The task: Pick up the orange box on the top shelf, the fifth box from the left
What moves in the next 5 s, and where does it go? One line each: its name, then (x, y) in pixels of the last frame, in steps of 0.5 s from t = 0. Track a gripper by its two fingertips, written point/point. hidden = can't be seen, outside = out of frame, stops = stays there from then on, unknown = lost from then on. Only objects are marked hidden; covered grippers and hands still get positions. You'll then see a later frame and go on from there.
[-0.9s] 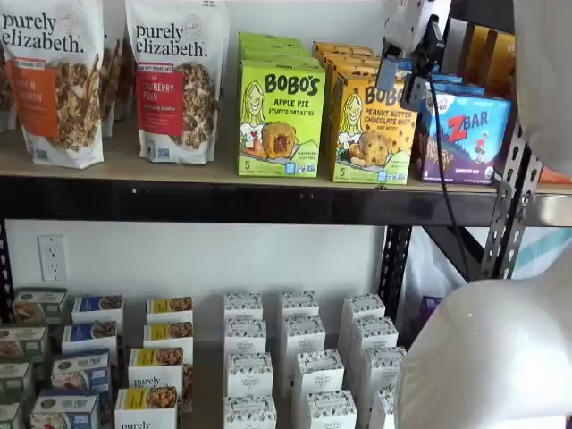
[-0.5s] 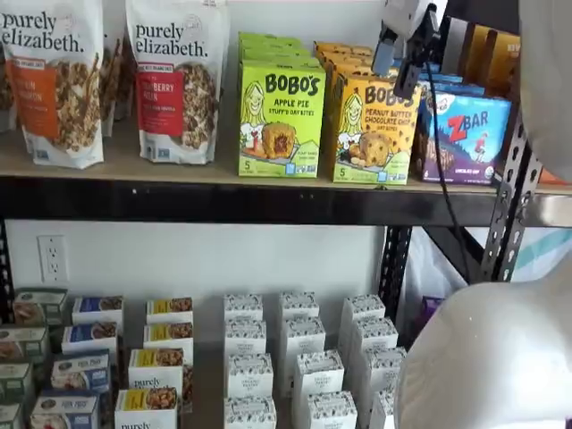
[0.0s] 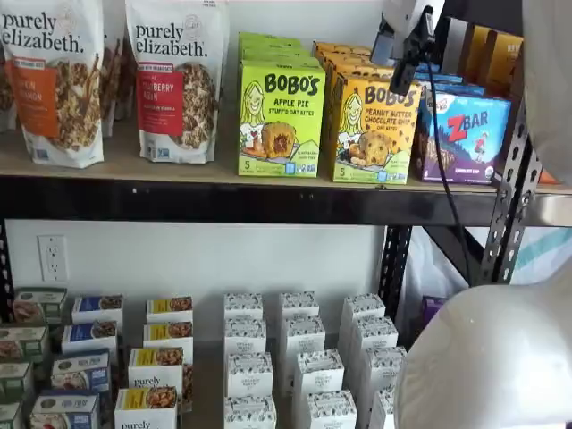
robot gripper: (379, 63)/(398, 93) (382, 56)/(399, 87) (380, 62)/(398, 92) (380, 74)/(400, 99) (379, 79)/(400, 101) (381, 70)/(401, 93) (381, 81)/(401, 105) (382, 89)/(402, 113) (383, 91)/(401, 114) (385, 95)/(400, 114) (387, 97)/(399, 115)

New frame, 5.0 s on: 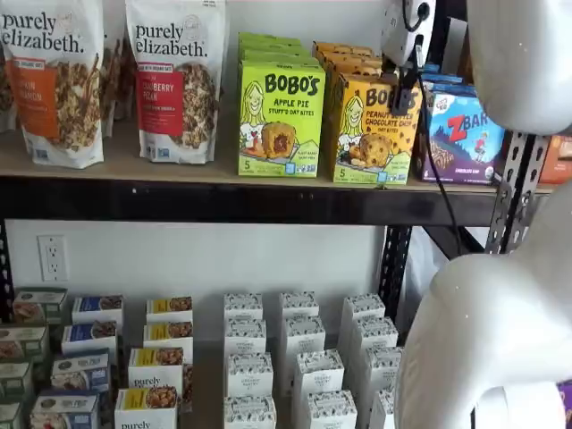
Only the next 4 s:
orange Bobo's oat bites box: (374, 130) (374, 130) (374, 130) (375, 129) (375, 125) (381, 123) (392, 129) (403, 144) (405, 171)
robot gripper: (387, 97)/(399, 115) (387, 98)/(399, 116) (387, 98)/(398, 116) (388, 98)/(399, 116) (388, 94)/(399, 112) (394, 92)/(405, 110) (407, 96)/(420, 116) (421, 108)/(434, 130) (423, 137)/(436, 160)

